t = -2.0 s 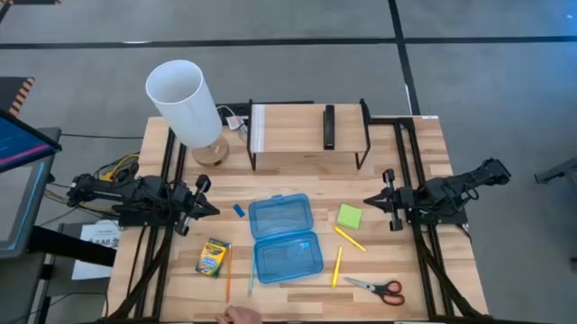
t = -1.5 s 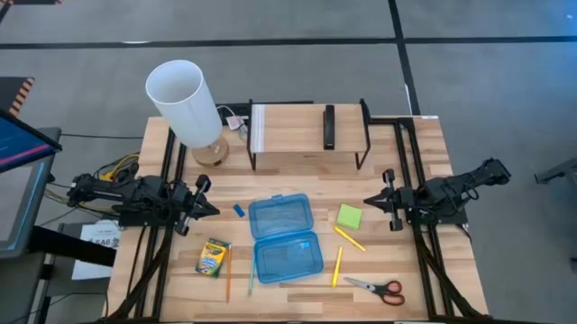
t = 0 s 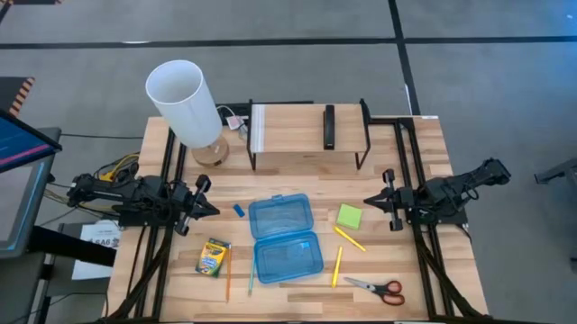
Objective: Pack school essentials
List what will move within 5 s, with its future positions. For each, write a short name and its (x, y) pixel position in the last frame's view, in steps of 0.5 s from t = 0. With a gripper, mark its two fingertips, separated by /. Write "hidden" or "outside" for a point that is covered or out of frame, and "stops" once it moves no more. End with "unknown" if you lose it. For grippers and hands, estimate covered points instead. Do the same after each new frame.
robot's left gripper: (220, 213)/(220, 213) (220, 213)/(220, 213) (220, 213)/(220, 213) (220, 213)/(220, 213) (220, 213)/(220, 213) (220, 213)/(220, 213) (221, 204)/(221, 204) (220, 200)/(220, 200) stops
robot's right gripper: (363, 203)/(363, 200) (364, 202)/(363, 200) (367, 198)/(367, 196) (371, 191)/(371, 189) (361, 191)/(360, 189) (351, 200)/(351, 197) (354, 211)/(354, 203) (354, 220)/(355, 213) (351, 231)/(353, 216) (349, 229)/(352, 214) (351, 224)/(353, 214)

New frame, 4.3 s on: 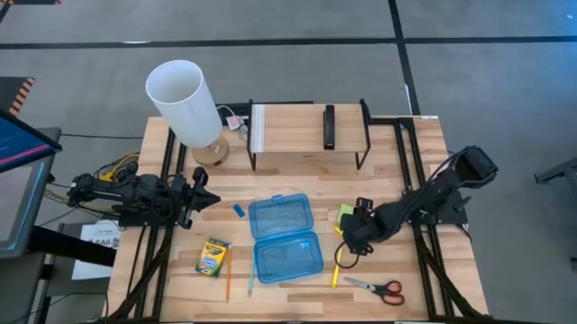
green sticky note pad: (349, 216) (349, 216) (351, 211) (351, 209) (349, 210) (348, 210) (350, 208) (348, 207) (347, 206) (314, 232) (300, 257)
robot's right gripper: (350, 233)/(352, 217) (350, 226)/(353, 212) (353, 219)/(353, 216) (353, 216)/(353, 216) (346, 215)/(346, 214) (348, 221)/(352, 207) (351, 217)/(357, 204) (354, 214)/(355, 211) (352, 214)/(352, 213) (320, 240)/(320, 238) (307, 260)/(307, 257)

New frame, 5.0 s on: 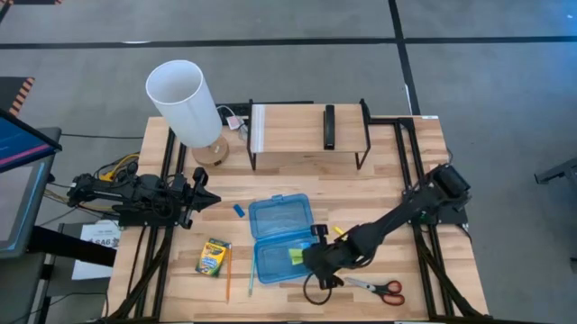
robot's right gripper: (307, 260)/(307, 257) (309, 265)/(307, 251) (324, 256)/(323, 240) (343, 236)/(347, 222) (342, 238)/(346, 225) (344, 236)/(348, 224) (349, 228)/(349, 227) (349, 227)/(349, 227) (349, 238)/(350, 232) (337, 234)/(339, 222) (338, 235)/(340, 225)

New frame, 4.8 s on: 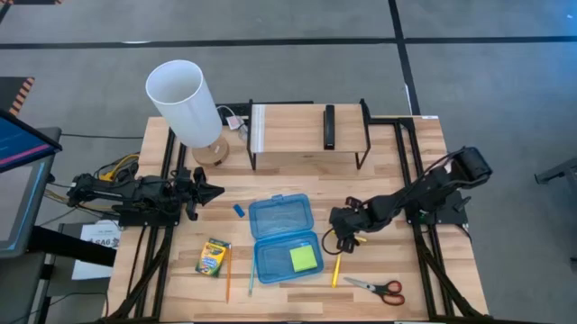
yellow highlighter: (349, 235) (351, 233) (348, 231) (325, 231) (304, 242) (297, 248) stops
robot's left gripper: (224, 190)/(224, 190) (224, 190)/(224, 190) (224, 190)/(224, 190) (224, 190)/(224, 190) (224, 190)/(224, 190) (224, 196)/(224, 196) (226, 212)/(226, 212) (235, 222)/(235, 222) (271, 241)/(270, 243) (287, 250)/(286, 256) (282, 253)/(281, 258)
robot's right gripper: (337, 236)/(339, 224) (339, 232)/(340, 229) (340, 229)/(340, 229) (321, 231)/(321, 231) (295, 245)/(294, 244) (290, 258)/(289, 253) (288, 254)/(286, 243) stops

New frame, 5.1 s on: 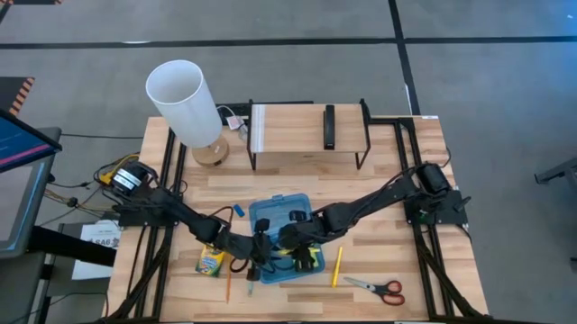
yellow highlighter: (298, 251) (296, 252) (293, 252) (293, 253) (293, 254) (293, 254) (292, 256) (289, 259) stops
robot's left gripper: (282, 253)/(281, 259) (283, 254)/(282, 260) (277, 244)/(276, 253) (284, 249)/(283, 259) (285, 254)/(284, 260) (284, 256)/(284, 257) (280, 257)/(279, 259) (277, 256)/(276, 263) (276, 251)/(275, 264) (247, 214)/(249, 225) (238, 201)/(242, 210)
robot's right gripper: (288, 255)/(287, 244) (287, 256)/(287, 244) (288, 257)/(287, 245) (285, 257)/(284, 245) (286, 257)/(285, 245) (286, 257)/(285, 245) (292, 255)/(291, 244) (295, 255)/(294, 243) (302, 256)/(301, 244) (324, 253)/(323, 241) (324, 245)/(324, 234)

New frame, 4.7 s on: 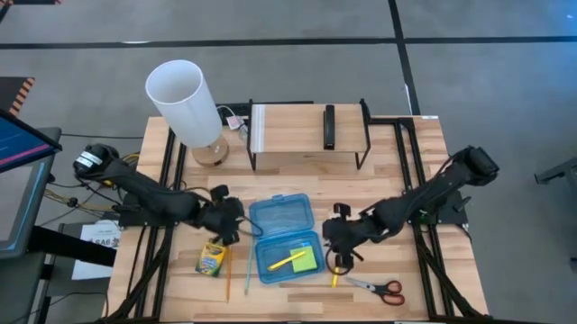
robot's left gripper: (240, 208)/(243, 218) (239, 202)/(242, 212) (236, 204)/(240, 213) (231, 200)/(236, 207) (237, 203)/(241, 210) (236, 206)/(240, 212) (234, 207)/(239, 215) (239, 208)/(244, 216) (242, 211)/(242, 212) (239, 209)/(239, 209) (241, 207)/(241, 207)

